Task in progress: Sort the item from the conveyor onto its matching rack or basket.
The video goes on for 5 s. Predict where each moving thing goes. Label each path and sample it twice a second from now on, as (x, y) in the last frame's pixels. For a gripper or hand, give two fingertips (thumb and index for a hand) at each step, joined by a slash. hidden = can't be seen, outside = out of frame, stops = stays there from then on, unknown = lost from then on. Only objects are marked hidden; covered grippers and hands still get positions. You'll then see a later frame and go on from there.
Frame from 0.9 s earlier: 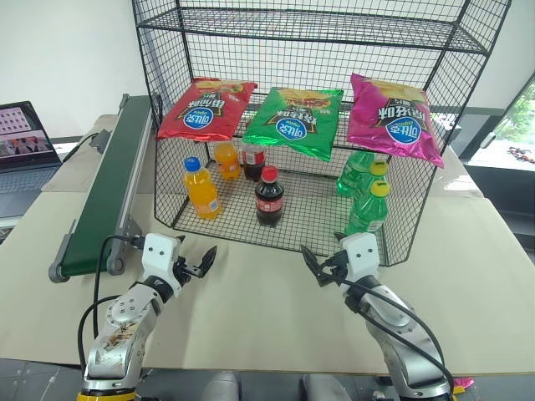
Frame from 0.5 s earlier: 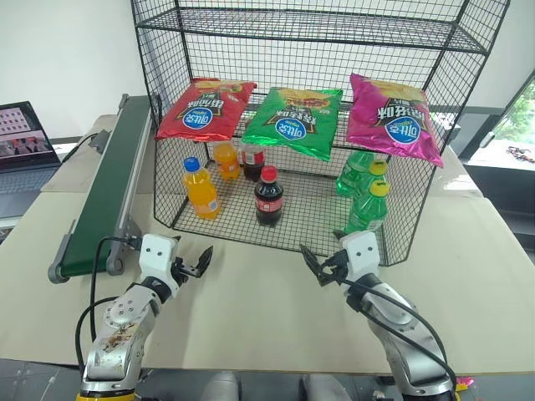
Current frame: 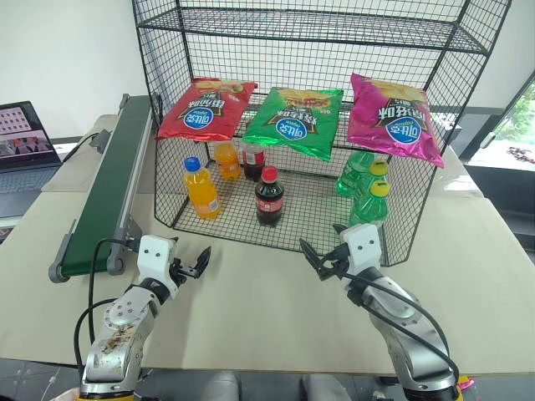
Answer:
orange soda bottle with blue cap: (201, 189) (201, 189) (103, 89) (109, 79) (113, 94) (108, 109) (97, 129) (84, 153) (68, 185) (55, 215) (150, 204)
left gripper: (178, 237)/(211, 246) (179, 237)/(211, 246) (179, 237)/(211, 247) (179, 237)/(211, 247) (143, 221)/(181, 230) (31, 216)/(80, 206) (23, 208)/(69, 198) (32, 205)/(79, 196) (32, 199)/(79, 193) (23, 203)/(71, 193) (130, 194)/(171, 190)
right gripper: (299, 238)/(333, 225) (297, 241)/(330, 227) (296, 242)/(329, 228) (295, 243)/(327, 229) (286, 226)/(316, 206) (216, 231)/(229, 189) (194, 222)/(203, 175) (191, 214)/(201, 164) (189, 213)/(200, 163) (190, 212)/(201, 162) (226, 222)/(245, 184)
human hand: outside (192, 172)/(215, 178) (89, 65)/(112, 63) (98, 57)/(121, 50) outside outside outside outside outside outside outside

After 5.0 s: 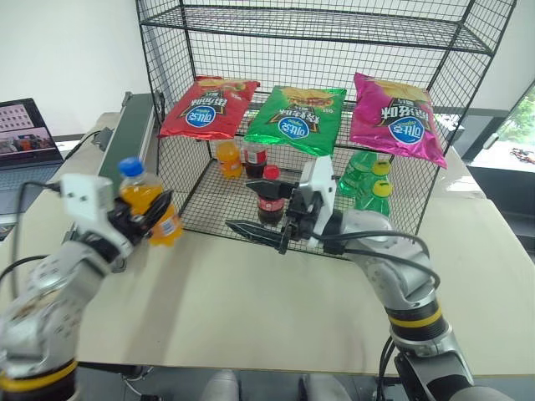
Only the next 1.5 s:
orange soda bottle with blue cap: (150, 204) (201, 184) stops
left gripper: (130, 194)/(171, 190) (187, 173)/(217, 174) (184, 176)/(217, 179) (177, 228)/(210, 237)
right gripper: (226, 222)/(245, 184) (240, 216)/(264, 189) (247, 209)/(275, 185) (285, 235)/(315, 217)

